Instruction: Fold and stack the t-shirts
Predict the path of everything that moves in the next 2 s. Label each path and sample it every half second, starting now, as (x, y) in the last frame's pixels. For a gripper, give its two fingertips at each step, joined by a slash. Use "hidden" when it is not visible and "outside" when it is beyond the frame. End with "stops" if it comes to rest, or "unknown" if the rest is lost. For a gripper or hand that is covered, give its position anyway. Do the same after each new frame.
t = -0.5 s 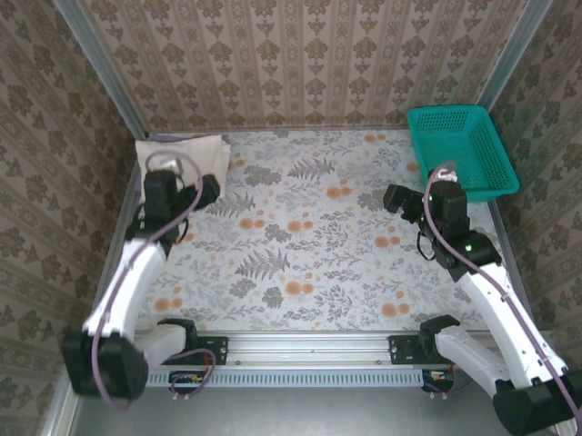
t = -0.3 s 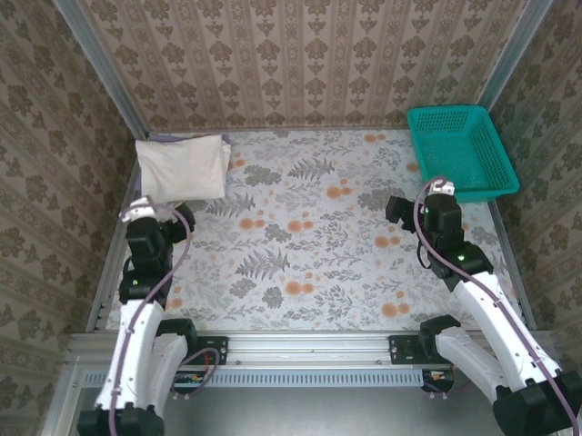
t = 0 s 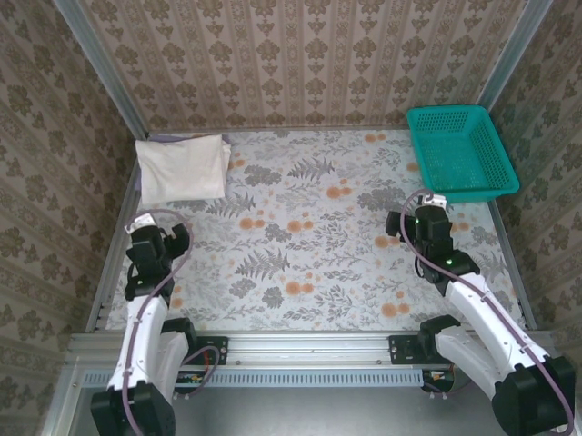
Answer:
robot's left gripper: (144, 244)/(175, 229) (166, 230)/(196, 222) (174, 210)/(204, 208) (178, 208)/(209, 208) (177, 203)/(208, 204)
robot's right gripper: (397, 214)/(431, 221) (401, 219)/(434, 223) (389, 203)/(421, 203) (383, 213)/(415, 210) (390, 198)/(421, 198)

